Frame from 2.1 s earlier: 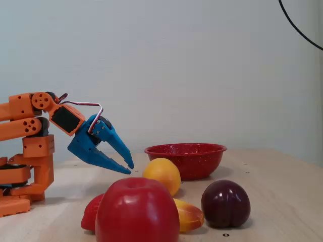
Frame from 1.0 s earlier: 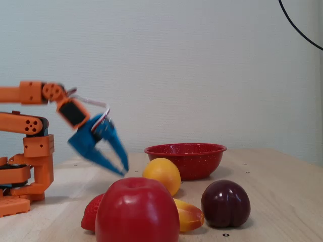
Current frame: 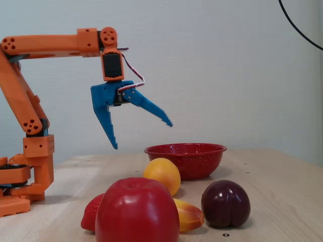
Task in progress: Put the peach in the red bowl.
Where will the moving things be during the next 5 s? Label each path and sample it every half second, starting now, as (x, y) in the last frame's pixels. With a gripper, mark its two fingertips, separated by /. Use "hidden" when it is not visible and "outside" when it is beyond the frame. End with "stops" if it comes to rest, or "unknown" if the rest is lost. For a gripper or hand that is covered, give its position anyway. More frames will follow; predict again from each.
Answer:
yellow-orange peach: (161, 177) (161, 177) (161, 177) (163, 178) (165, 178) (166, 178) (164, 178) (164, 178) (166, 178) (168, 178) (174, 161)
blue robot gripper: (117, 149)/(172, 126) (123, 165)/(186, 145) (130, 181)/(200, 163) (140, 188)/(209, 171) (143, 191)/(211, 173) (145, 192)/(212, 173) (142, 192)/(209, 176) (142, 193)/(201, 183) (144, 190)/(195, 184) (146, 188)/(194, 182) (155, 174)/(201, 163)

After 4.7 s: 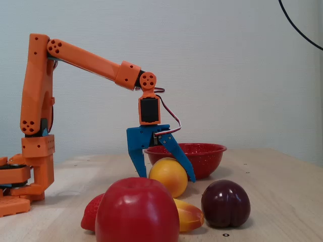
yellow-orange peach: (168, 178) (178, 150) (182, 114) (185, 94) (184, 135) (193, 159) (184, 161) (183, 161) (188, 161) stops
blue robot gripper: (146, 188)/(194, 182) (160, 165)/(205, 150) (172, 131)/(204, 108) (180, 112)/(201, 84) (175, 146)/(198, 123) (179, 150)/(201, 127) (181, 135)/(188, 130) (165, 143)/(168, 138) (148, 161)/(151, 156) (144, 161)/(146, 156) (137, 168)/(139, 163)

